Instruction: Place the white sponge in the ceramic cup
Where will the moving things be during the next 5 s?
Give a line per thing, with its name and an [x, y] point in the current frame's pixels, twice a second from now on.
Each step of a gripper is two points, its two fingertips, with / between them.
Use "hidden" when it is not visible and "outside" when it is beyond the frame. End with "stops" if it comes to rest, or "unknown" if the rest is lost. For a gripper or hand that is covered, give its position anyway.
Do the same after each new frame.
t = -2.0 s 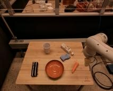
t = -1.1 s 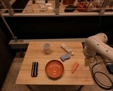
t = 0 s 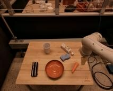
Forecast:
robot's right gripper: [83, 65]/[79, 53] [80, 64]/[77, 52] [77, 63]/[75, 51] [76, 63]/[73, 51] [75, 63]/[72, 52] [73, 63]/[70, 51] [72, 63]/[69, 51] [70, 62]/[67, 51] [69, 62]/[66, 51] [68, 62]/[65, 51] [67, 62]/[64, 52]

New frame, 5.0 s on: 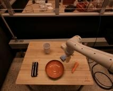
robot's right gripper: [67, 62]/[64, 52] [66, 63]/[63, 53] [66, 64]/[63, 54] [65, 65]/[62, 54] [65, 65]/[62, 55] [66, 66]/[62, 56] [66, 66]/[63, 56] [66, 67]/[63, 57] [66, 67]/[63, 57] [66, 67]/[63, 58] [66, 68]/[63, 58]

